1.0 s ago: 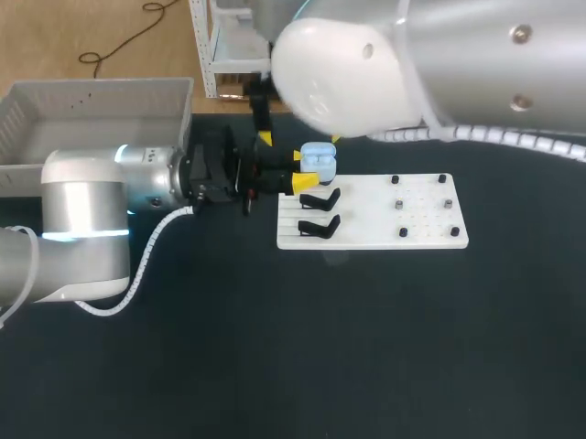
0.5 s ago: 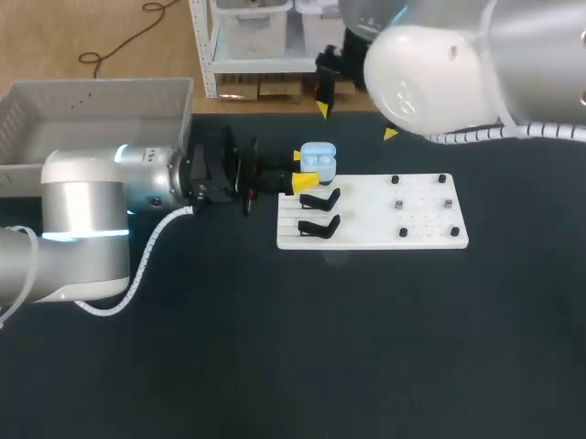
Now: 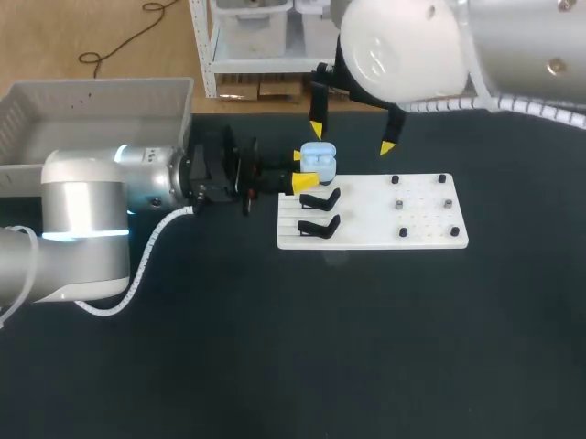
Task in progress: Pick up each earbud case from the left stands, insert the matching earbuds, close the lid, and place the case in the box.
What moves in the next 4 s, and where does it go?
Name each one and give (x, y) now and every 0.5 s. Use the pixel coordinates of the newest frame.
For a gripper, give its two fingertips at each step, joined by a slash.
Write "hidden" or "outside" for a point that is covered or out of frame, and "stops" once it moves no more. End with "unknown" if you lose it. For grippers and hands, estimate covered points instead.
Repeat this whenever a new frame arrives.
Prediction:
light blue earbud case: (318, 162) (318, 163) (318, 165) (318, 166) (318, 166) (318, 166) (248, 125) (178, 85) (107, 68)
robot's left gripper: (317, 164)/(317, 175) (318, 164)/(317, 175) (318, 164)/(317, 175) (317, 164)/(317, 175) (317, 164)/(317, 175) (317, 162)/(317, 173) (293, 131)/(294, 143) (168, 84)/(174, 93) (97, 69)/(106, 75)
robot's right gripper: (326, 138)/(382, 153) (327, 153)/(384, 168) (321, 149)/(378, 163) (335, 131)/(396, 148) (369, 168)/(434, 186) (384, 184)/(448, 194) stops

